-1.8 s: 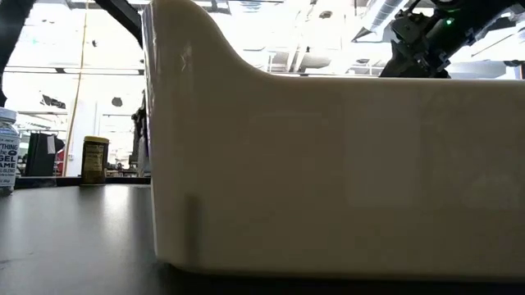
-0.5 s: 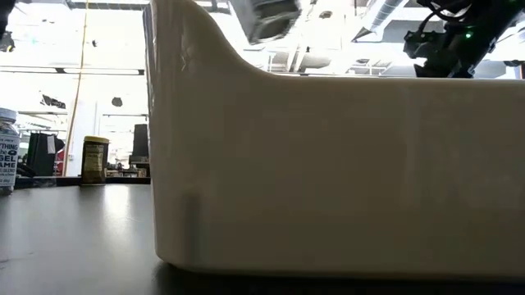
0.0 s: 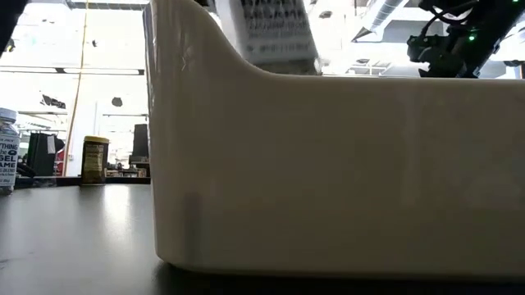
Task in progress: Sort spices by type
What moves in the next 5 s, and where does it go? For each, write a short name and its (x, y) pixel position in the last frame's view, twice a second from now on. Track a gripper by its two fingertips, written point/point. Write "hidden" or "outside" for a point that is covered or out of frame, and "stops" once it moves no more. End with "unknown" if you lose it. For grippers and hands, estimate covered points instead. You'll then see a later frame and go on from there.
white-lidded bagel seasoning jar: (267, 20) (258, 70) (267, 103) (274, 122) (283, 130) stops
left gripper: outside (249, 69)/(240, 59) (264, 98)/(253, 88) (272, 119)/(259, 107) (276, 126)/(263, 112) (277, 125)/(260, 104) (267, 76)/(254, 65) (249, 67)/(242, 60) (223, 46)/(221, 41) (220, 31)/(217, 28) (179, 48)/(176, 44)

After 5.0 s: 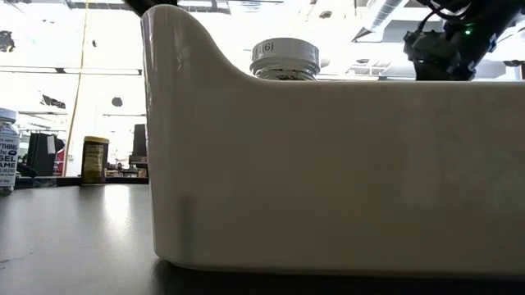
left gripper: (179, 48)/(176, 44) (126, 71)/(121, 69) (94, 60)/(93, 57) (62, 49)/(64, 45) (36, 40)/(41, 36) outside outside outside outside outside outside

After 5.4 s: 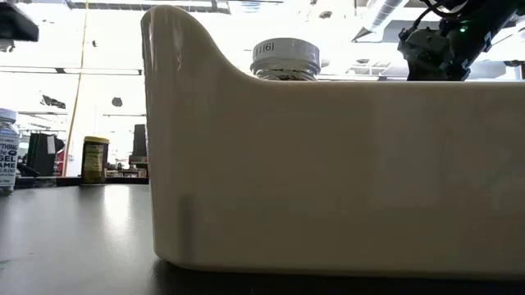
left gripper: outside outside (253, 31)/(244, 25) (260, 56)/(250, 50) (271, 98)/(261, 93) (279, 127)/(269, 122) (282, 137)/(272, 132) (286, 148)/(276, 142) (287, 152)/(277, 146) (287, 152)/(272, 145) (284, 135)/(267, 127)

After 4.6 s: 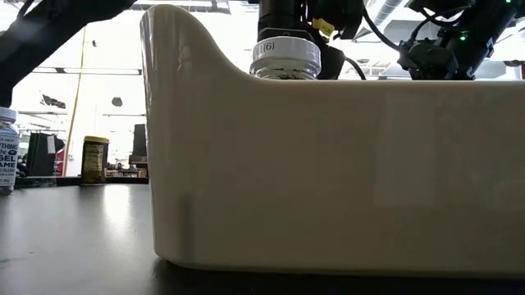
left gripper: (287, 152)/(271, 144) (283, 131)/(267, 123) (267, 93)/(258, 83) (276, 47)/(271, 43) (296, 51)/(290, 51) (233, 16)/(228, 22) (193, 30)/(187, 34) (179, 51)/(172, 52) (179, 51)/(172, 52) (195, 29)/(180, 47) (199, 16)/(178, 46)
right gripper: (413, 145)/(404, 140) (413, 145)/(404, 140) (408, 133)/(401, 129) (418, 88)/(414, 76) (467, 63)/(462, 58) (489, 62)/(484, 57) (488, 69)/(474, 76) (477, 72)/(462, 83) (459, 79)/(454, 77) (452, 81)/(450, 75) (464, 81)/(456, 87)

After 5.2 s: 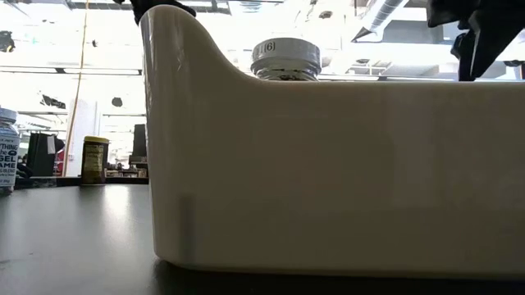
white-lidded bagel seasoning jar: hidden hidden hidden hidden hidden hidden (442, 57) (422, 40) (401, 23) (396, 20) (392, 51)
left gripper: (196, 14)/(174, 48) (176, 15)/(160, 52) (171, 18)/(154, 56) (170, 19)/(154, 56) (168, 20)/(151, 57) (163, 22)/(145, 52) (159, 23)/(139, 49) stops
right gripper: (472, 81)/(462, 95) (484, 127)/(468, 127) (486, 151)/(470, 149) (481, 162)/(469, 159) (473, 151)/(465, 148) (462, 93)/(452, 90) (453, 48)/(441, 44) outside outside outside outside

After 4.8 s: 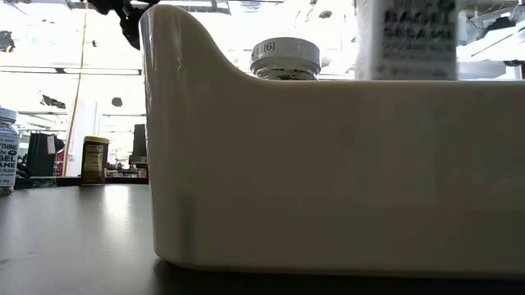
white-lidded bagel seasoning jar: (285, 131) (278, 132) (265, 133) (251, 134) (242, 134) stops
white-lidded bagel seasoning jar: (408, 31) (367, 80) (347, 90) (332, 91) (336, 96) (334, 107) (332, 114) (324, 121) (319, 128) stops
right gripper: outside (358, 77)/(349, 66) (346, 75)/(339, 64) (331, 73)/(326, 63) (335, 77)/(330, 67) (332, 88)/(327, 77) (331, 98)/(326, 86) (325, 109)/(319, 96) (319, 116)/(313, 103) (316, 118)/(311, 105) (315, 118)/(310, 105)

